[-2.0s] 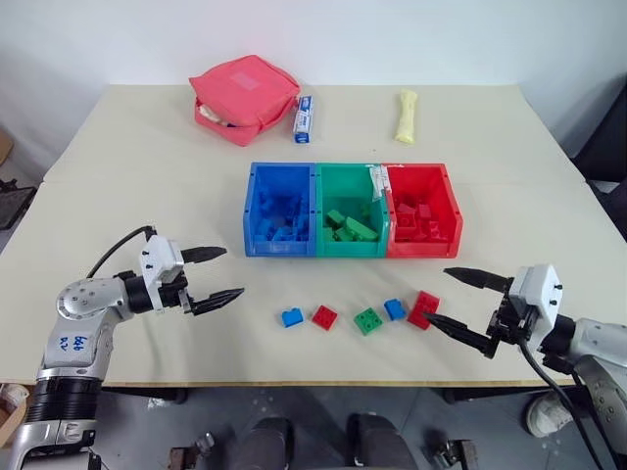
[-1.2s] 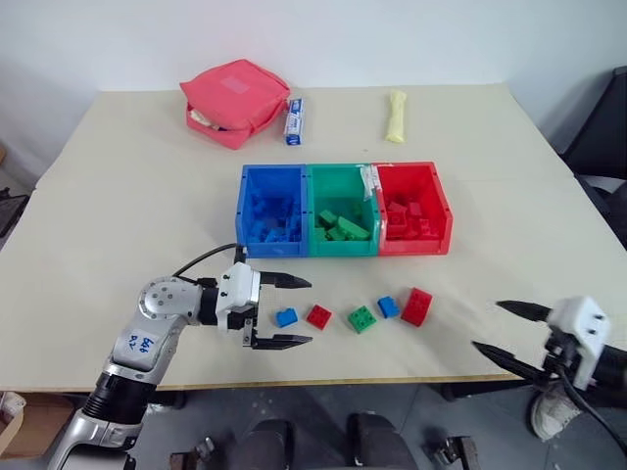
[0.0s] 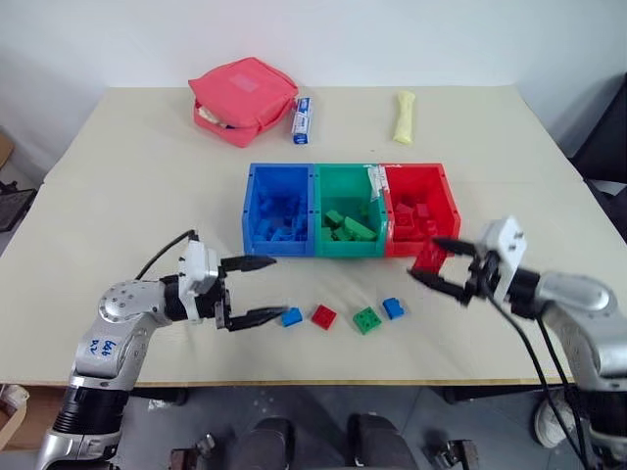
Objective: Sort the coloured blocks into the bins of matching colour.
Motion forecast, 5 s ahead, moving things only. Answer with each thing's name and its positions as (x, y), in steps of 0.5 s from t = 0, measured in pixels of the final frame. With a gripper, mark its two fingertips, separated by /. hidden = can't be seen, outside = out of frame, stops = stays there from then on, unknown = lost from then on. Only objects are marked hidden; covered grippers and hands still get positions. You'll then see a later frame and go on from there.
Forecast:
large red block: (430, 258) (419, 235) (407, 212) (402, 199) (406, 199) (406, 199) hidden hidden (403, 199) stops
small blue block: (393, 308) (391, 308) (390, 307) (390, 307) (393, 308) (370, 269) (321, 216) (285, 218) (277, 218) stops
green square block: (366, 320) (365, 320) (363, 319) (363, 320) (366, 321) (364, 321) (361, 320) (364, 321) (364, 320) (365, 321) (364, 303)
left gripper: (277, 260)/(290, 308) (280, 267)/(289, 316) (283, 274)/(288, 324) (283, 282)/(284, 332) (267, 283)/(272, 333) (239, 271)/(255, 314) (209, 260)/(235, 294) (228, 268)/(248, 307) (274, 276)/(283, 324) (280, 290)/(281, 343) (272, 288)/(276, 339)
right gripper: (431, 240)/(408, 271) (452, 264)/(430, 299) (472, 287)/(453, 326) (464, 298)/(448, 339) (394, 291)/(387, 327) (360, 258)/(352, 279) (329, 202)/(315, 230) (327, 196)/(315, 239) (421, 272)/(410, 315) (381, 295)/(382, 341) (357, 289)/(359, 319)

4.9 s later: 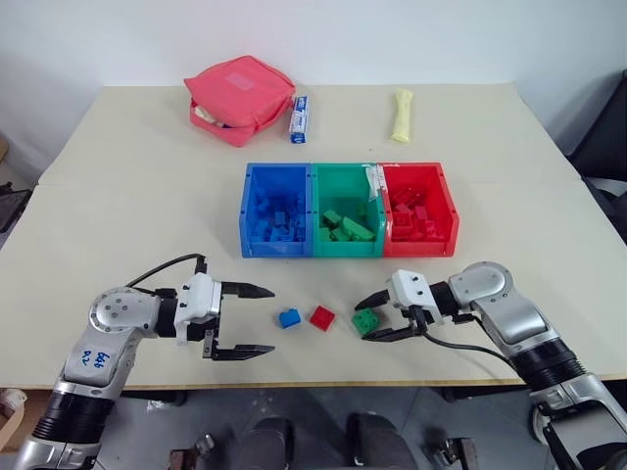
large red block: (405, 199) (394, 198) hidden (409, 199) (411, 199) (414, 200) (421, 200) (422, 200) (410, 198) stops
green square block: (365, 321) (359, 228) (346, 213) (351, 215) (355, 216) (358, 216) (364, 217) hidden (351, 214) stops
small red block: (321, 317) (315, 317) (317, 318) (322, 318) (326, 318) (332, 318) (404, 224) (423, 207) (409, 211) stops
small blue block: (289, 318) (283, 318) (285, 319) (290, 318) (293, 317) (296, 316) (301, 315) (302, 314) (293, 316) stops
left gripper: (275, 295)/(275, 348) (259, 260)/(276, 304) (240, 255)/(263, 295) (246, 269)/(253, 314) (285, 288)/(280, 332) (320, 301)/(317, 329) (407, 210)/(413, 234) (430, 173)/(447, 206) (337, 203)/(344, 250) (251, 254)/(259, 300) (277, 283)/(287, 326)
right gripper: (355, 307)/(362, 338) (366, 215)/(350, 242) (360, 173)/(337, 209) (402, 244)/(390, 288) (425, 287)/(416, 338) (443, 300)/(427, 348) (507, 274)/(470, 305) (526, 268)/(478, 290) (474, 262)/(439, 295) (428, 262)/(412, 308) (400, 283)/(397, 336)

